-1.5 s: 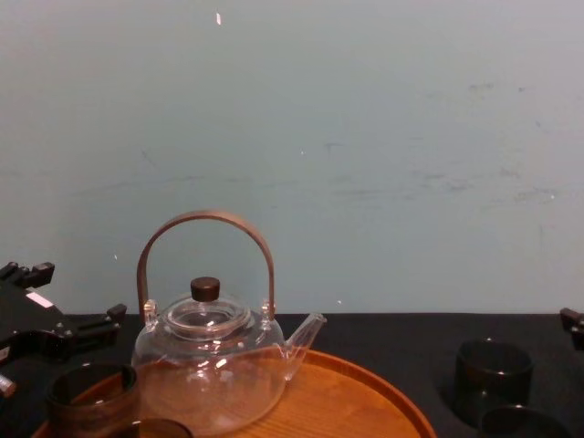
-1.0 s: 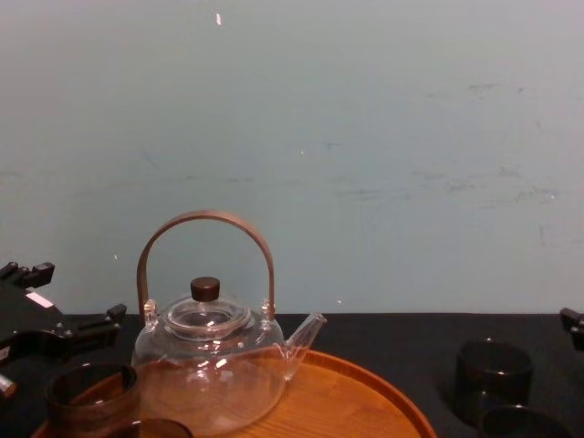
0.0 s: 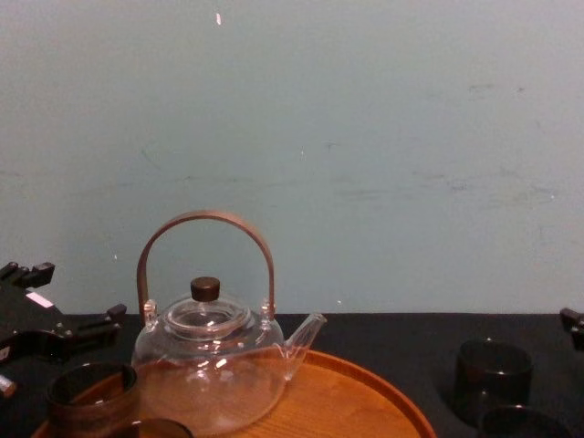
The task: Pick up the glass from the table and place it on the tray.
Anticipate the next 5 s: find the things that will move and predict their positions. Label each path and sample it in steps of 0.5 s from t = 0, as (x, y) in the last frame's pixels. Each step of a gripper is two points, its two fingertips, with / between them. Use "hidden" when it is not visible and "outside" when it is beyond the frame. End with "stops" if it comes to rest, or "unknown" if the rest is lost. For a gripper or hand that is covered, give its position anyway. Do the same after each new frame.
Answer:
right gripper: (563, 318)/(582, 283) (563, 318)/(582, 283) (563, 318)/(582, 283) (563, 316)/(582, 282) (563, 310)/(582, 276) (571, 309)/(582, 274) (580, 317)/(582, 281) outside outside (568, 434)/(582, 383) outside

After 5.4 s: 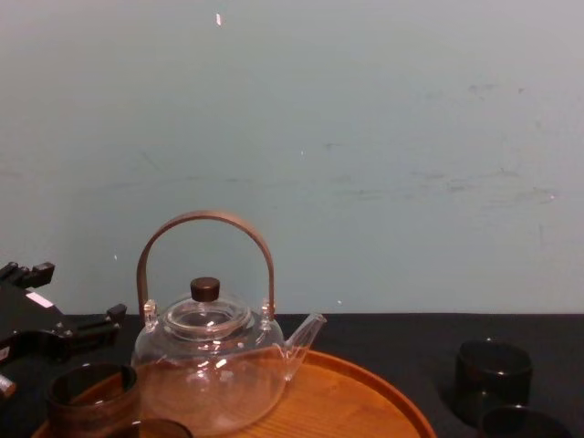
dark tinted glass: (524, 427) (524, 427) (524, 427) (524, 427) (524, 427) (526, 424) (526, 394) (474, 347) (386, 372) (326, 400) (312, 426)
right gripper: outside outside (504, 436)/(537, 410) (494, 436)/(527, 409) (492, 436)/(526, 410) (493, 436)/(527, 405) (492, 380)/(527, 336) (436, 334)/(478, 287) (350, 365)/(395, 310) (287, 405)/(335, 349) (269, 436)/(316, 403)

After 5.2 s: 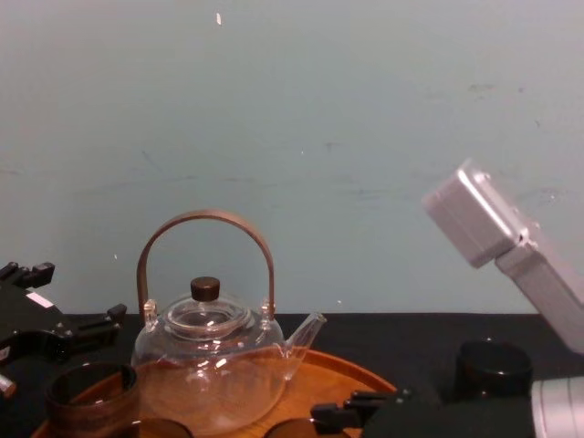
right gripper: (266, 436)/(313, 419) (268, 436)/(315, 431) (266, 436)/(318, 428) (286, 436)/(336, 411) (306, 436)/(355, 395) (340, 429)/(388, 372) (433, 385)/(478, 327) (496, 359)/(544, 306) (528, 352)/(582, 307) (512, 372)/(573, 333) (496, 385)/(560, 354)

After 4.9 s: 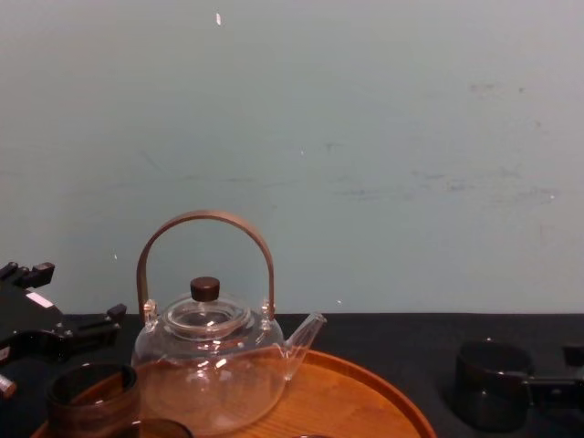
dark tinted glass: (493, 385) (493, 385) (490, 385) (486, 384) (485, 384) (485, 383) (490, 342) (432, 322) (373, 340) (358, 365) (354, 390)
right gripper: (500, 387)/(565, 355) (480, 380)/(538, 351) (461, 377)/(517, 350) (456, 376)/(511, 350) (456, 375)/(509, 349) (457, 373)/(510, 347) (468, 333)/(517, 305) (413, 316)/(457, 279) (356, 335)/(395, 293) (339, 363)/(378, 318) (333, 390)/(372, 343)

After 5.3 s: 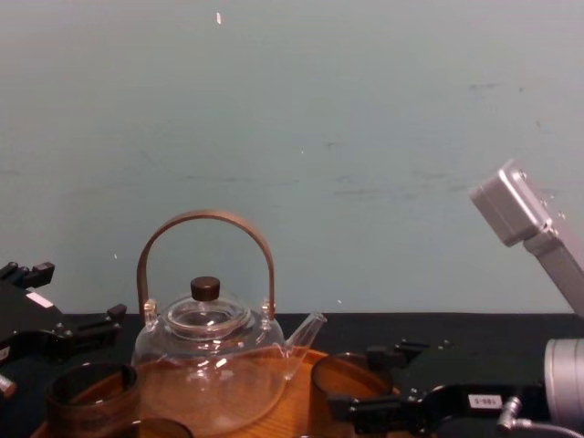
right gripper: (329, 407)/(369, 359) (331, 412)/(370, 362) (331, 415)/(374, 362) (339, 412)/(381, 358) (360, 409)/(400, 355) (423, 403)/(460, 348) (462, 372)/(508, 325) (502, 342)/(555, 302) (525, 326)/(582, 289) (524, 330)/(582, 294) (524, 331)/(582, 295)

